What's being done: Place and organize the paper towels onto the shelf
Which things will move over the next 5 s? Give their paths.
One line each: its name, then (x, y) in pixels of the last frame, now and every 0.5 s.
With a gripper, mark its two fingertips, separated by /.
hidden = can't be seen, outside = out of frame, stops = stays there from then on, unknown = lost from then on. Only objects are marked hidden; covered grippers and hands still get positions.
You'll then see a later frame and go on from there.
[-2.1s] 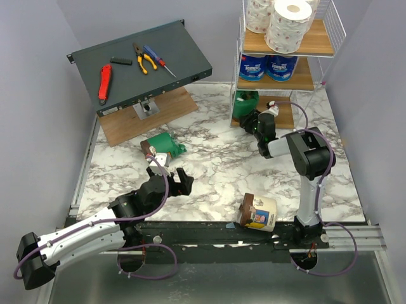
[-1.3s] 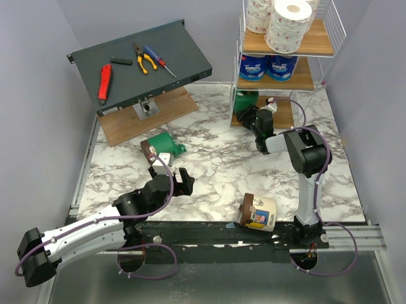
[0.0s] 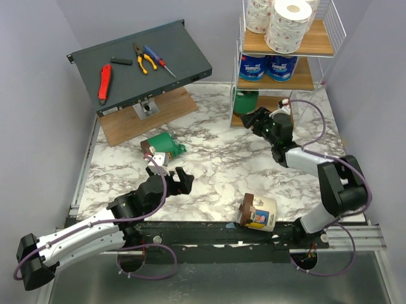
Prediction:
cream wrapped paper roll: (258, 212) (258, 212) (258, 212) (258, 212) (258, 212) (258, 212) (254, 212) (252, 211) (249, 210) (245, 208) (244, 207)
robot's left gripper: (173, 174)/(192, 176) (171, 175)/(192, 175) (200, 177)/(216, 185) (223, 190)/(235, 199) (228, 193)/(238, 202) (228, 190)/(238, 200) (225, 192)/(235, 202) (231, 196)/(241, 206) (237, 200)/(247, 211) (232, 194)/(244, 205) (223, 195)/(236, 206)
robot's right gripper: (241, 116)/(252, 122) (254, 134)/(266, 143) (261, 159)/(273, 171) (272, 169)/(283, 183) (274, 184)/(288, 198) (264, 197)/(278, 209) (259, 192)/(270, 204) (258, 200)/(271, 210) (256, 206)/(266, 214) (250, 201)/(259, 209) (252, 196)/(262, 204)

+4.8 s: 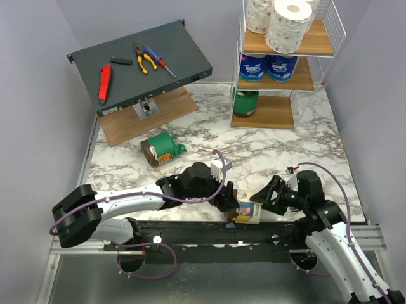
cream wrapped paper roll: (244, 207) (244, 207) (243, 207) (245, 201) (253, 187) (268, 169) (270, 162) (256, 162) stops
robot's left gripper: (228, 195)/(239, 205) (222, 197)/(234, 207) (222, 200)/(234, 210) (223, 199)/(235, 209) (215, 188)/(228, 199) (205, 185)/(219, 194) (208, 187)/(223, 195) stops
robot's right gripper: (251, 198)/(261, 206) (250, 196)/(259, 203) (247, 200)/(252, 205) (248, 199)/(250, 202) (257, 180)/(261, 181) (269, 161)/(275, 163) (265, 154)/(272, 155) (248, 155)/(254, 154) (248, 157)/(254, 156) (247, 161)/(258, 160) (254, 146)/(273, 148)

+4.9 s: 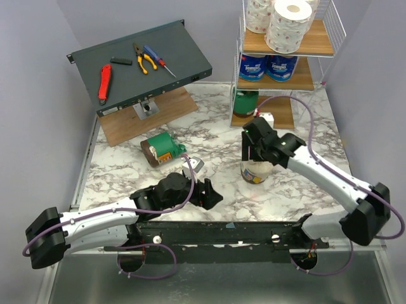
cream wrapped paper roll: (256, 165) (256, 165) (256, 165) (256, 165) (261, 154) (269, 136) (274, 122) (272, 116) (271, 110) (268, 108) (268, 108)
robot's left gripper: (208, 189)/(222, 197) (206, 189)/(220, 198) (205, 190)/(219, 198) (204, 190)/(219, 199) (203, 191)/(218, 199) (202, 191)/(217, 200) (200, 188)/(215, 197) (198, 189)/(214, 198) (198, 188)/(214, 197) stops
robot's right gripper: (247, 154)/(265, 154) (266, 153)/(281, 160) (261, 158)/(274, 164) (264, 161)/(271, 164) (267, 151)/(272, 154) (278, 135)/(282, 139) (281, 122)/(284, 126) (280, 114)/(283, 119) (278, 111)/(280, 116) (275, 103)/(281, 114) (272, 114)/(278, 122)

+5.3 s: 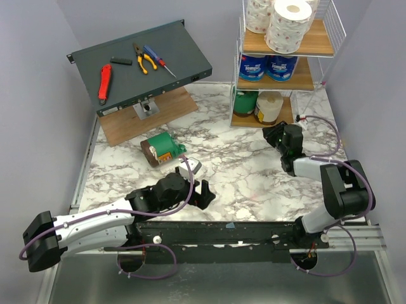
cream wrapped paper roll: (268, 108) (268, 107) (270, 104) (271, 101) stops
green wrapped paper roll: (161, 149) (161, 149) (161, 149) (161, 149) (161, 149) (161, 149) (161, 149) (161, 149) (161, 149) (166, 151) (177, 155)
robot's left gripper: (198, 185)/(215, 195) (194, 183)/(212, 193) (193, 183)/(210, 193) (190, 184)/(208, 193) (189, 184)/(208, 193) (176, 178)/(197, 183) (146, 169)/(165, 160) (142, 173)/(153, 158) (143, 167)/(153, 153) (151, 167)/(161, 154) (168, 170)/(179, 160)
robot's right gripper: (265, 128)/(267, 130) (265, 120)/(267, 121) (264, 117)/(266, 118) (265, 111)/(266, 113) (263, 110)/(266, 114) (259, 118)/(266, 125) (247, 151)/(254, 156) (205, 148)/(212, 149) (182, 134)/(188, 137) (173, 144)/(179, 146) (189, 165)/(195, 167)

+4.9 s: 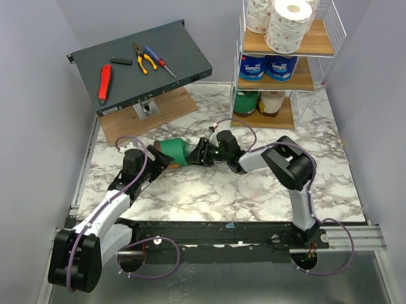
green wrapped paper roll: (173, 153) (197, 163) (202, 167) (202, 167) (202, 167) (202, 167) (201, 165) (208, 162) (234, 159) (254, 161) (262, 165)
robot's left gripper: (162, 169)/(173, 158) (181, 174)/(194, 167) (180, 170)/(193, 164) (175, 167)/(189, 161) (176, 168)/(190, 162) (176, 170)/(189, 164) (175, 172)/(188, 166) (174, 172)/(187, 167) (173, 172)/(186, 167) (174, 174)/(187, 168) (176, 174)/(188, 169)
robot's right gripper: (184, 160)/(190, 163) (202, 173)/(208, 174) (215, 172)/(223, 175) (211, 167)/(218, 174) (206, 166)/(213, 174) (204, 165)/(210, 171) (204, 164)/(206, 167) (207, 163)/(209, 164) (231, 144)/(235, 144) (253, 164)/(258, 162) (253, 166)/(259, 164)

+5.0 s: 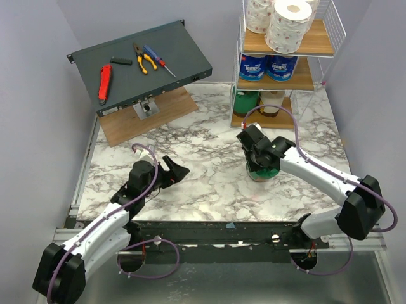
green wrapped paper roll: (262, 165) (260, 167) (259, 167) (260, 166) (261, 162) (262, 157) (274, 134) (277, 120) (277, 116) stops
robot's right gripper: (253, 166)/(259, 164) (253, 156)/(274, 155) (276, 156)/(291, 165) (267, 157)/(278, 164) (265, 163)/(275, 170) (269, 159)/(275, 163) (284, 131)/(289, 135) (286, 116)/(290, 120) (285, 116)/(288, 121) (284, 112)/(291, 120) (285, 107)/(295, 119)

